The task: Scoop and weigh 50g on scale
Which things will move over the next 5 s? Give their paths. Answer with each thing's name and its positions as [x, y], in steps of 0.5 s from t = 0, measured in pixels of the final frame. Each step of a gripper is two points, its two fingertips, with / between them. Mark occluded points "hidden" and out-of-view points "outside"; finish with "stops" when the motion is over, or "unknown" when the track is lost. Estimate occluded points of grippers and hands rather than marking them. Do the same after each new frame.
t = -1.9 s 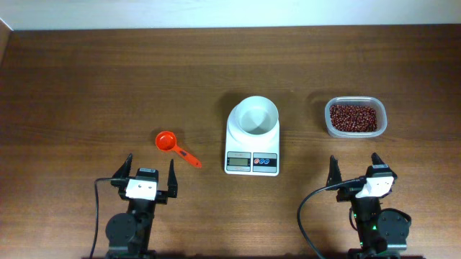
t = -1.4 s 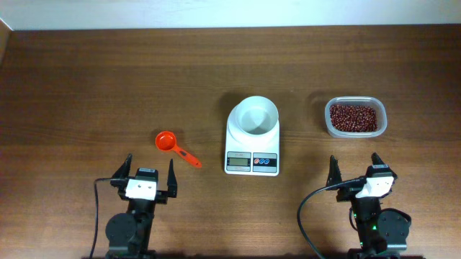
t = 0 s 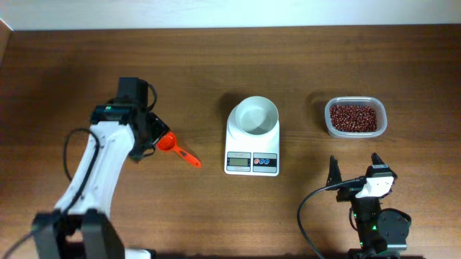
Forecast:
orange measuring scoop: [174, 147] [174, 148] [173, 153] [196, 164] [224, 161] [234, 154] [241, 158] [247, 165] [247, 168] [230, 162] [189, 145]
robot's left gripper: [141, 152]/[159, 134] [156, 151]/[163, 143] [149, 144]/[149, 144] [178, 165]/[178, 165] [203, 176]/[203, 176] [211, 156]/[211, 156] [219, 153]/[219, 153] [231, 166]/[231, 166] [225, 170]/[226, 169] [218, 171]/[218, 171] [171, 155]/[171, 155]

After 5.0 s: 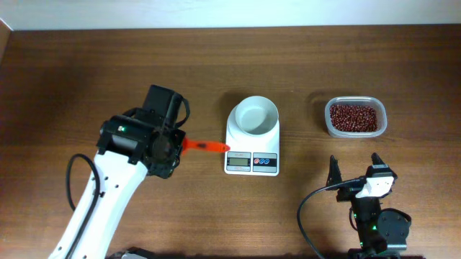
orange measuring scoop: [189, 145] [192, 148] [211, 152] [228, 158] [231, 157] [243, 152] [269, 144] [294, 133] [308, 127] [308, 128] [304, 137]
robot's left gripper: [171, 155]/[171, 155] [175, 161]/[175, 160] [183, 160]/[183, 160] [208, 163]/[208, 163] [212, 163]/[212, 163] [212, 165]/[212, 165] [191, 176]/[210, 158] [185, 181]/[214, 153] stops
robot's right gripper: [333, 157]/[372, 154] [333, 157]/[372, 154] [304, 178]/[309, 170] [241, 165]/[247, 165] [240, 162]/[243, 162] [240, 162]/[242, 162] [278, 151]/[278, 151] [328, 149]/[328, 149] [326, 134]/[326, 134] [326, 134]/[326, 134] [318, 149]/[318, 149]

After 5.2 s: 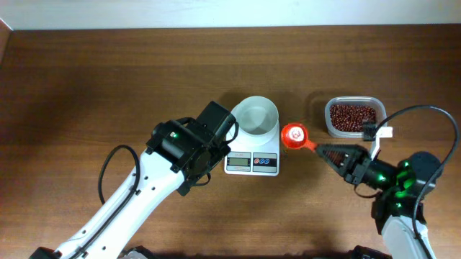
orange measuring scoop: [303, 140] [325, 117] [342, 130] [359, 152] [369, 166] stops
robot's left gripper: [185, 180]/[214, 152] [185, 180]/[214, 152] [199, 166]/[200, 165] [253, 112]/[253, 112] [249, 121]/[249, 121] [244, 124]/[244, 124] [240, 123]/[240, 123] [248, 111]/[248, 111] [245, 164]/[245, 164] [255, 162]/[255, 162] [257, 161]/[257, 161]
robot's right gripper: [318, 148]/[318, 148] [330, 91]/[331, 91] [366, 176]/[367, 176] [371, 174]/[372, 174] stops

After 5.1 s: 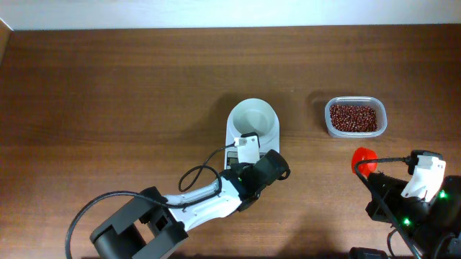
orange measuring scoop: [369, 168] [369, 168] [369, 168] [370, 162] [365, 151] [355, 151] [353, 161] [353, 163] [355, 163] [363, 143] [374, 116]
robot's left gripper: [256, 160]/[256, 160] [256, 158]/[256, 158] [256, 159]/[256, 159] [257, 163]/[257, 163] [187, 150]/[228, 158] [162, 139]/[194, 168] [181, 140]/[200, 174] [181, 139]/[200, 173] [184, 137]/[203, 172] stops
robot's right gripper: [371, 175]/[371, 176] [371, 176]/[371, 176] [371, 176]/[371, 176] [371, 176]/[371, 176] [367, 148]/[367, 148] [358, 159]/[358, 159] [356, 167]/[357, 167] [356, 167]/[357, 167] [356, 166]/[357, 167] [377, 139]/[377, 139] [374, 109]/[374, 109]

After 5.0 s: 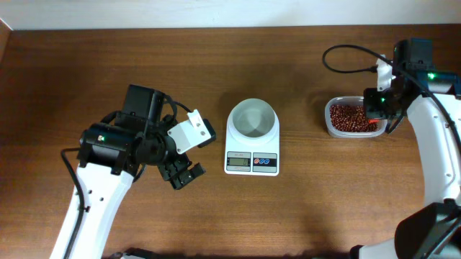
orange measuring scoop: [374, 116] [366, 118] [366, 119] [368, 115] [360, 104] [305, 101] [270, 107] [266, 111] stops
robot's right gripper: [374, 109]/[374, 109] [361, 117]/[361, 117] [368, 119]/[369, 119] [378, 115]/[378, 115] [373, 106]/[373, 106] [313, 98]/[313, 98] [276, 106]/[276, 106] [272, 110]/[272, 110] [273, 109]/[273, 109] [264, 116]/[264, 115] [268, 112]/[268, 112]

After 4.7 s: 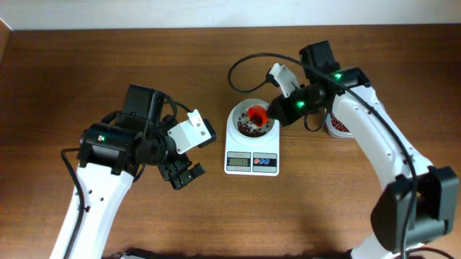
orange measuring scoop: [262, 114] [265, 110] [261, 111] [262, 109] [274, 107] [318, 113] [363, 119] [364, 120] [355, 120] stops
robot's right gripper: [268, 113]/[268, 113] [269, 110]/[269, 110] [265, 111]/[265, 111] [265, 110]/[266, 110] [287, 104]/[287, 104] [371, 113]/[371, 112] [371, 112]/[372, 112] [349, 118]/[349, 118] [352, 119]/[352, 119] [350, 120]/[350, 120] [357, 124]/[357, 124]

